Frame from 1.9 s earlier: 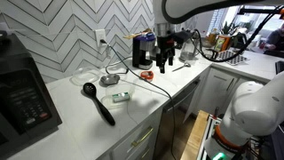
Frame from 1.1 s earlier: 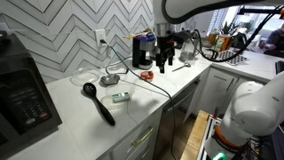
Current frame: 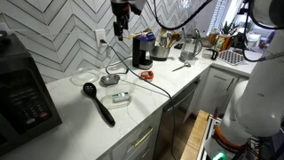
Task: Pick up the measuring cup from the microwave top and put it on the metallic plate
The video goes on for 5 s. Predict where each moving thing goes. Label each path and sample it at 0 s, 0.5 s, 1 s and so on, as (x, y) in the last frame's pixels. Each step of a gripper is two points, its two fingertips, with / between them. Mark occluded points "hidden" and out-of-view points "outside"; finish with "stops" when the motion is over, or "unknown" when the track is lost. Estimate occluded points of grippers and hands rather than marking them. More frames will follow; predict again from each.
gripper: (126, 29)/(121, 40) (103, 24)/(103, 38) (91, 15)/(92, 30) (68, 9)/(67, 25) (49, 10)/(42, 24) (32, 28)/(28, 41) (41, 29)/(43, 43) (42, 35)/(51, 51) (39, 30)/(52, 46) (26, 23)/(42, 42) (26, 22)/(43, 40)

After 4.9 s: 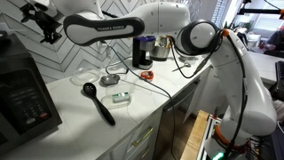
clear plastic measuring cup: (3, 34) (3, 34) (3, 34) (3, 34) (3, 34) (3, 34) (4, 29) (6, 20) (15, 6) (35, 11) (54, 24)
gripper: (23, 22)/(41, 40) (32, 21)/(49, 38) (26, 17)/(40, 36) (27, 23)/(33, 35) (19, 28)/(22, 34) (19, 23)/(24, 32) (23, 28)/(23, 29) (19, 16)/(19, 17) outside outside (68, 17)/(68, 17)

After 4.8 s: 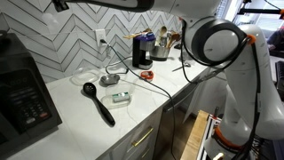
clear plastic measuring cup: (50, 20) (61, 30) (73, 40) (101, 51) (126, 53) (123, 63) (112, 71) (113, 71) (114, 71) (111, 75) (109, 78)
gripper: (60, 9)/(60, 9) (76, 23)/(76, 24) (80, 26)/(80, 26) (107, 40)/(108, 40) (131, 38)/(131, 38) (126, 54)/(126, 54) (113, 63)/(113, 63) (115, 62)/(115, 62) (113, 62)/(113, 62) (110, 64)/(112, 64) (106, 63)/(115, 64)

